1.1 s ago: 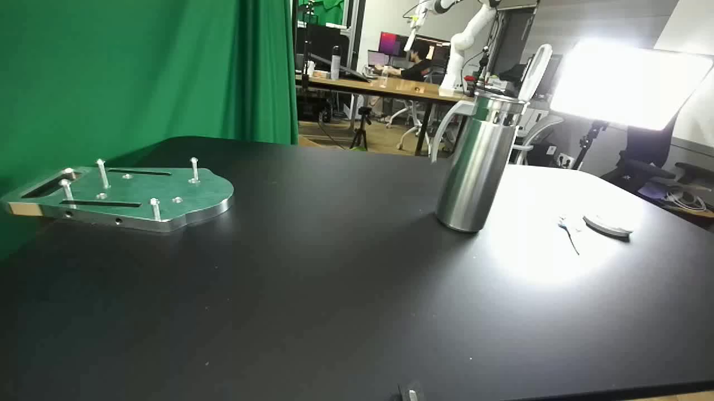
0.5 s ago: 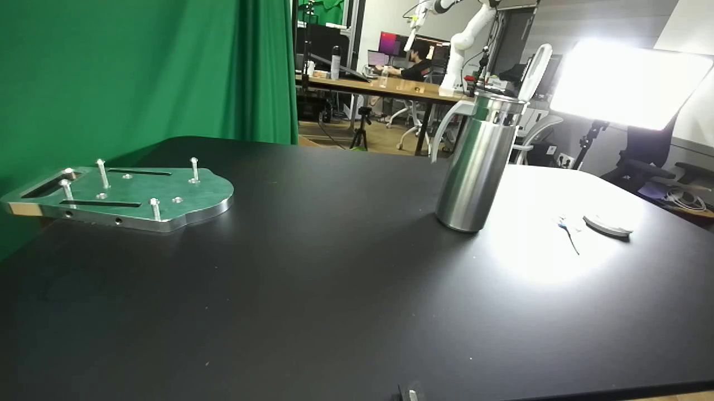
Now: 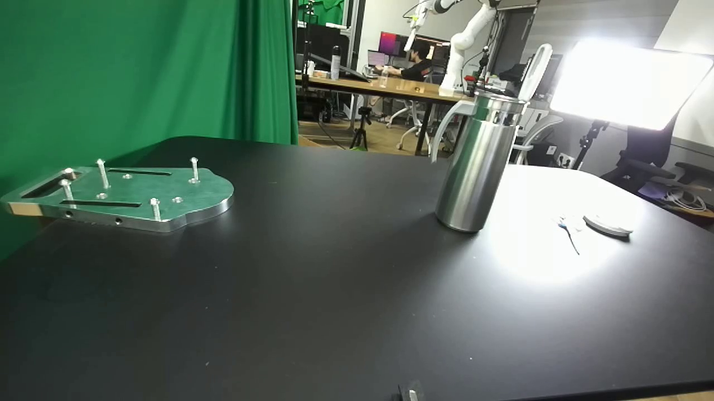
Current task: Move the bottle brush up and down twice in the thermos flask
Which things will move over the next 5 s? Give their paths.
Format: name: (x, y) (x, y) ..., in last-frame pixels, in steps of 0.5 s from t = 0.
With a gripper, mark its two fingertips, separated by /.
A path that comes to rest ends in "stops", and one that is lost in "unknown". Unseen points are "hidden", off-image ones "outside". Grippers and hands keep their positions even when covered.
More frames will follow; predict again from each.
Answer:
white bottle brush: (503, 129) (503, 129) (503, 129) (504, 129) (503, 126) (493, 117) (489, 100) (497, 68) (503, 63) (500, 103) (499, 126)
black robot gripper: outside outside (545, 22)/(600, 39) (541, 49)/(582, 54) (541, 55)/(557, 58) (524, 41)/(538, 44) (523, 11)/(535, 15) outside outside (539, 10)/(551, 13) (534, 49)/(547, 52)

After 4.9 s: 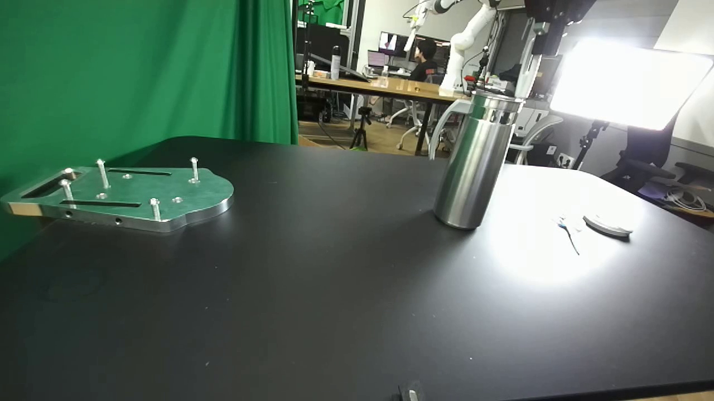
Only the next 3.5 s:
white bottle brush: (500, 128) (491, 113) (497, 62) (506, 31) (504, 48) (498, 80) (494, 108) (492, 121)
black robot gripper: (534, 52)/(548, 56) (532, 29)/(546, 32) outside outside outside outside (534, 11)/(549, 15) (530, 29)/(544, 32)

